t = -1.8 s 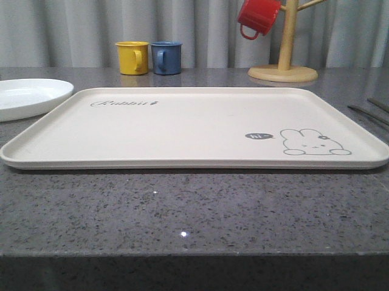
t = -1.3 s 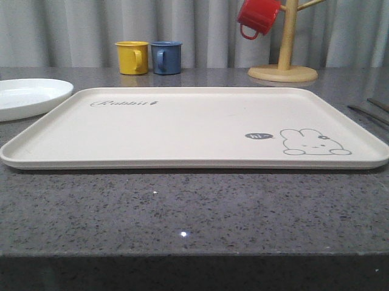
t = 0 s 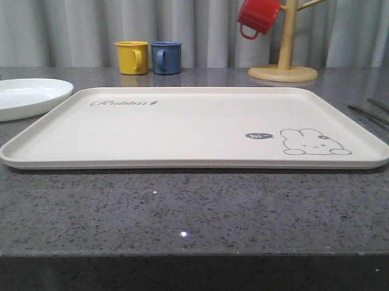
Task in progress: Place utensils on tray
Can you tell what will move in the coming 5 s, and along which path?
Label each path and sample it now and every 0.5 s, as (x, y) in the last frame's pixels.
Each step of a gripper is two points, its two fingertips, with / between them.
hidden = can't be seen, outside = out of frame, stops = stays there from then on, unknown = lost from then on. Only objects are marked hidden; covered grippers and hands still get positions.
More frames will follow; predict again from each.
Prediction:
white plate: (24, 99) (24, 99) (24, 99) (24, 99) (30, 95) (58, 76) (85, 57) (141, 111) (131, 125) stops
left gripper: outside outside outside outside outside outside (31, 44)/(20, 52) (90, 93)/(79, 101) (91, 95)/(63, 105) (93, 19)/(61, 32) outside

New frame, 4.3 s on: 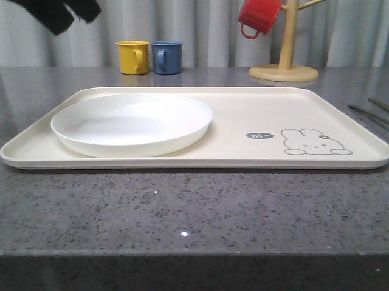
metal fork: (373, 116) (373, 116) (373, 116) (373, 116) (373, 116) (373, 116) (373, 116) (372, 116) (369, 98) (281, 93) (254, 112)
right gripper: outside outside outside outside (380, 107)/(388, 109) (381, 116)/(388, 118) (383, 128)/(388, 129) (387, 130)/(388, 131) (384, 113)/(388, 114) (276, 95)/(285, 97) (243, 108)/(257, 110)

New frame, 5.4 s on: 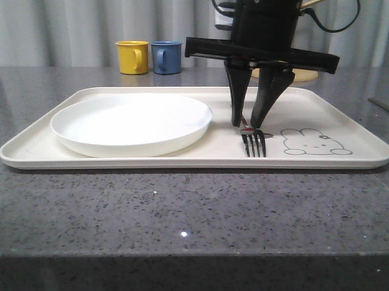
metal chopsticks: (380, 105) (380, 105) (380, 105) (380, 105) (380, 105) (378, 102) (344, 107) (307, 113) (285, 125) (281, 131) (280, 131)
right gripper: (236, 126)/(256, 127) (345, 25)/(366, 24) outside outside outside outside outside (286, 117)/(300, 121) (282, 126)/(299, 131) (325, 93)/(343, 96) (368, 55)/(388, 57)

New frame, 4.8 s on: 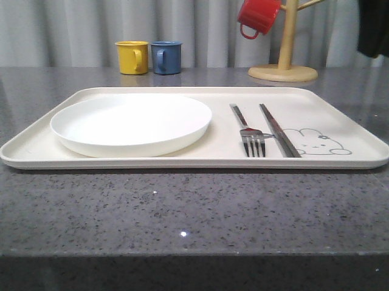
metal spoon: hidden hidden hidden hidden hidden hidden (348, 96) (322, 123) (316, 130) stops
right gripper: (368, 55)/(388, 57) outside outside outside outside outside (332, 92)/(342, 96) (306, 112)/(319, 116) outside outside outside

